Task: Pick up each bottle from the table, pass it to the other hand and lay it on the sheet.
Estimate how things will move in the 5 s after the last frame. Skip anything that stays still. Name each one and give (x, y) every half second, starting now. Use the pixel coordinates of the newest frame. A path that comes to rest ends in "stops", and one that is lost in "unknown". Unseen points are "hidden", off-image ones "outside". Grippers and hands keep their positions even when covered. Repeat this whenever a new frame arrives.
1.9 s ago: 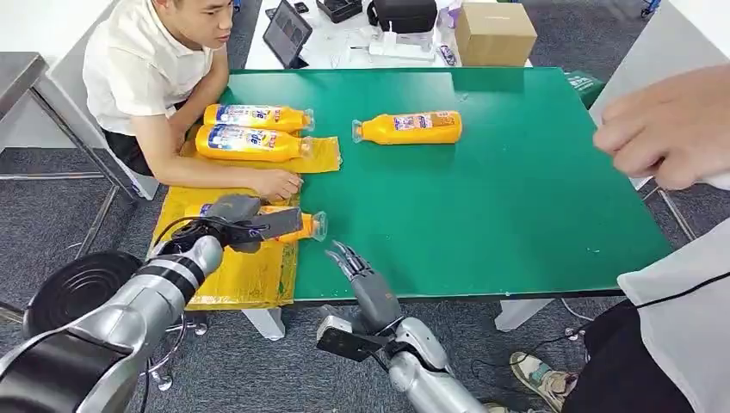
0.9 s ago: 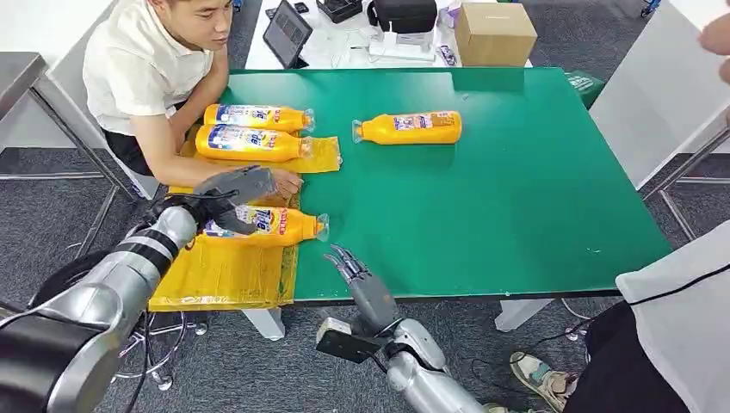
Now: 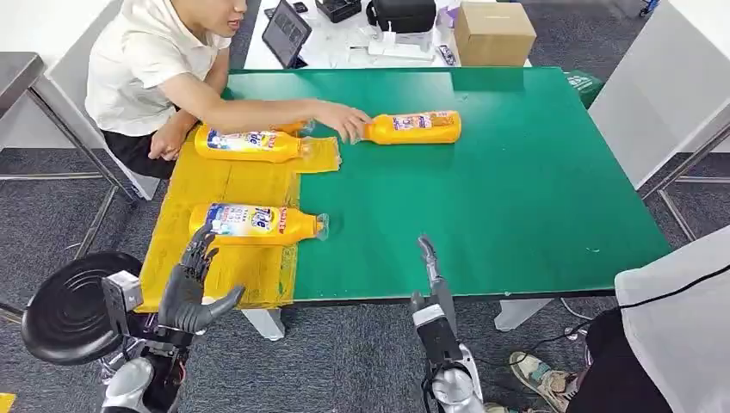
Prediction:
orange detergent bottle: (257, 225) (257, 225) (257, 225) (252, 217) (244, 189) (240, 169) stops
orange detergent bottle: (409, 128) (413, 172) (417, 217) (419, 234) (419, 234) (421, 233) (422, 231) (408, 230) (361, 237) (309, 253) (281, 258)
left robot hand: (243, 289) (262, 292) (281, 295) (297, 294) (305, 296) (309, 301) (312, 303) (310, 302) (304, 300) (302, 291) (306, 271)

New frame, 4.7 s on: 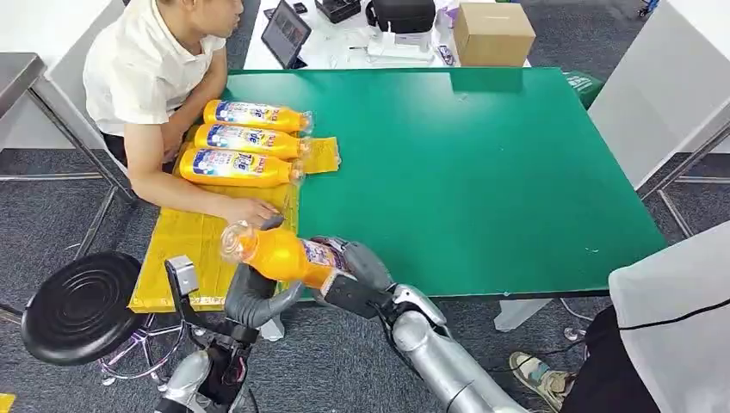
orange detergent bottle: (291, 258) (277, 257) (273, 255) (249, 247) (215, 230) (217, 227) (241, 234) (254, 241) stops
left robot hand: (302, 284) (307, 267) (301, 262) (275, 245) (244, 231) (244, 236) (265, 252) (282, 261) (293, 257) (303, 238) (281, 266)

